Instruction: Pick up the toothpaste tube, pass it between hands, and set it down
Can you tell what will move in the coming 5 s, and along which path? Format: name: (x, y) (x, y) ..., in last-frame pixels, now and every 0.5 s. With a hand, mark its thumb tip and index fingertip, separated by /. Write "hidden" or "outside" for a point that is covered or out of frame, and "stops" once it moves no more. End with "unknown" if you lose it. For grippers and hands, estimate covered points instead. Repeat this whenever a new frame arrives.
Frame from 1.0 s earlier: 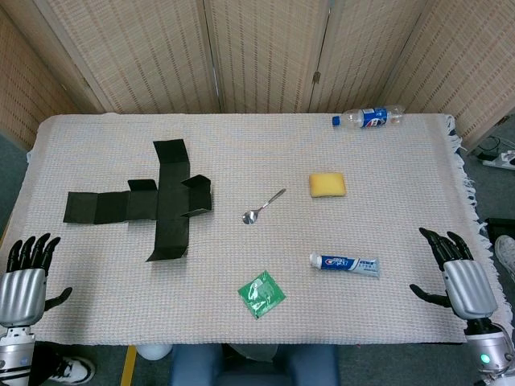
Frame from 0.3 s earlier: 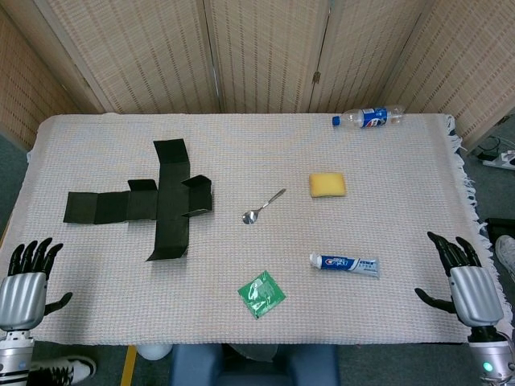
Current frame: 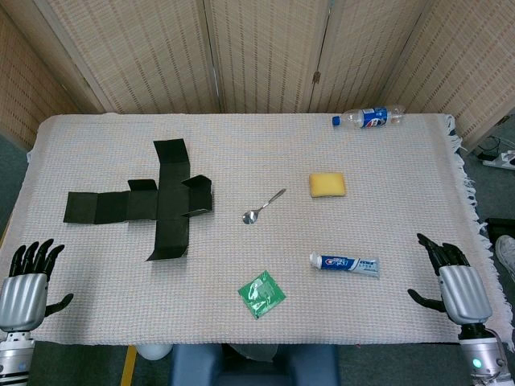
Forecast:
blue and white toothpaste tube: (345, 265) (345, 265) (345, 265) (345, 263) (336, 264) (313, 261) (285, 256) (266, 255) (256, 255) (253, 253) (252, 251)
left robot hand: (72, 295)/(64, 245) (69, 297)/(60, 247) (68, 298)/(59, 249) (68, 299)/(59, 249) (74, 295)/(67, 245) (107, 283)/(111, 240) (149, 272)/(165, 244) (180, 275)/(206, 252) (192, 280)/(221, 258) (190, 282)/(216, 259) (183, 283)/(200, 242)
right robot hand: (408, 290)/(417, 234) (365, 287)/(361, 246) (347, 280)/(342, 248) (341, 273)/(337, 251) (331, 271)/(327, 252) (310, 268)/(302, 251) (285, 263)/(274, 248) (267, 262)/(254, 248) (258, 261)/(245, 247) (254, 260)/(243, 246) (252, 257)/(243, 243)

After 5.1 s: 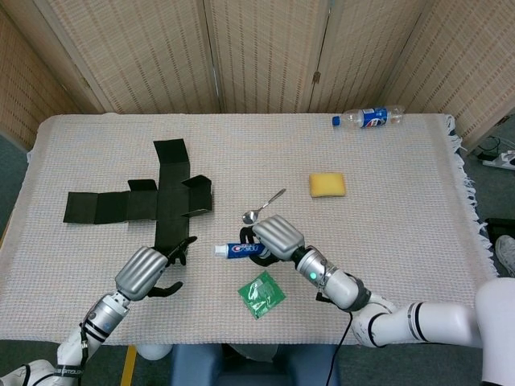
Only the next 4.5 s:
blue and white toothpaste tube: (252, 250) (238, 264) (219, 273) (208, 275) (203, 277) (204, 276) (214, 273) (264, 262) (284, 253) (279, 253)
left robot hand: (182, 283)/(196, 238) (175, 278)/(176, 216) (184, 280)/(189, 217) (200, 286)/(204, 224) (205, 287)/(211, 226) (205, 284)/(210, 223) (195, 278)/(197, 217) (160, 264)/(151, 208) (137, 261)/(120, 207) (97, 259)/(85, 203)
right robot hand: (251, 257)/(243, 242) (236, 270)/(230, 256) (217, 280)/(211, 264) (205, 282)/(199, 265) (201, 283)/(195, 265) (202, 284)/(195, 264) (209, 279)/(204, 261) (260, 269)/(252, 253) (282, 257)/(264, 236) (321, 252)/(297, 210)

